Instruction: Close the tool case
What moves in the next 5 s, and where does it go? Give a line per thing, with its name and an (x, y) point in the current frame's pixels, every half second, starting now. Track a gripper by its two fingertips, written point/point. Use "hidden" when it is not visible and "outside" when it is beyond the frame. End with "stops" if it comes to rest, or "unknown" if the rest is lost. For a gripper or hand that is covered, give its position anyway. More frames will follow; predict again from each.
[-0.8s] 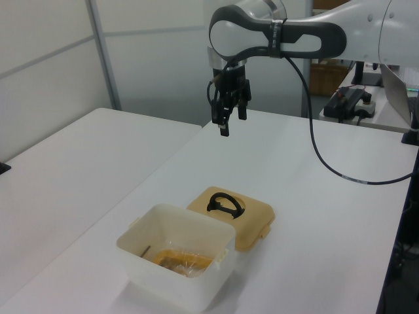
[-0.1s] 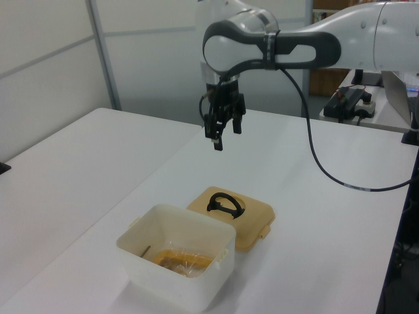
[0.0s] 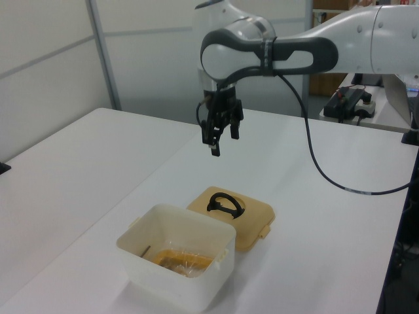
tan case lid with black handle: (228, 218) (228, 218) (228, 218) (228, 218) (229, 217) (229, 212) (228, 188) (224, 175) (214, 169) (195, 194) (185, 226)
gripper: (235, 140)/(217, 156) (227, 167)/(210, 184) (229, 182)/(213, 199) (232, 188)/(218, 204) (230, 195)/(224, 202) (228, 197)/(226, 199) (230, 168)/(228, 170) (227, 154)/(225, 156) (218, 148)/(216, 149) (199, 171)/(196, 173) (187, 199)/(184, 202)

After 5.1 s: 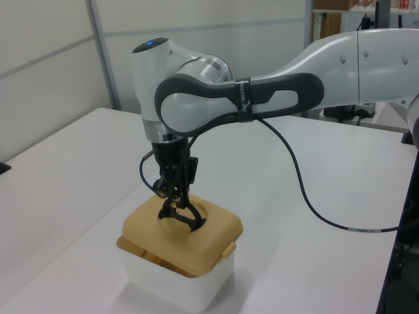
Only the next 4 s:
tan case lid with black handle: (183, 233) (181, 243) stops
gripper: (185, 204)/(182, 206) (182, 217)/(180, 219) (182, 215)/(180, 218) (189, 201)/(173, 216) (198, 174)/(174, 195) (223, 145)/(202, 163) (254, 114)/(235, 129) (262, 110)/(243, 124) (262, 112)/(243, 126)

